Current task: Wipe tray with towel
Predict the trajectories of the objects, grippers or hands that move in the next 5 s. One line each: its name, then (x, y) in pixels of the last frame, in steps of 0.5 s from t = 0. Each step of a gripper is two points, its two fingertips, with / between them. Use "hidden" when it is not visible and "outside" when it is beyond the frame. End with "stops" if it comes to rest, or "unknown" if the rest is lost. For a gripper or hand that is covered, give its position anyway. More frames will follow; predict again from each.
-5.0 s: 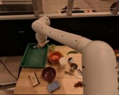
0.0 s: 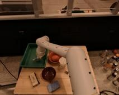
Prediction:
small grey towel: (38, 59) (37, 59) (35, 59) (33, 59) (34, 61) (36, 61) (37, 58) (34, 58) (32, 60) (34, 61) (38, 59)
robot's right gripper: (39, 59)/(39, 59) (40, 59)/(39, 58) (39, 57)/(39, 56) (34, 58)/(34, 58) (35, 62)/(34, 62) (38, 62)/(38, 62) (39, 58)/(39, 58) (36, 57)/(35, 57) (33, 61)/(32, 60) (37, 62)/(37, 62) (40, 59)/(39, 59)

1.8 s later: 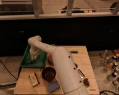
small grey towel: (32, 60) (36, 62) (37, 60) (36, 57) (32, 59) (33, 62) (36, 60) (36, 57) (33, 57) (32, 59) (35, 59)
robot's right gripper: (34, 61)/(33, 60) (37, 62)/(37, 62) (39, 60)/(39, 60) (38, 57)/(37, 57) (34, 59)/(33, 59) (35, 62)/(34, 62) (39, 61)/(38, 61) (40, 57)/(39, 57) (35, 57)/(34, 56) (33, 60)/(33, 60) (38, 61)/(37, 61)

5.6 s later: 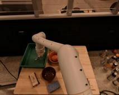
small grey towel: (38, 58) (36, 57) (35, 60) (36, 59) (38, 59) stops
robot's right gripper: (41, 58)/(40, 57) (39, 57)/(38, 57) (37, 60)/(36, 60) (40, 61)/(39, 61) (42, 59)/(41, 59) (41, 57)/(40, 57) stops

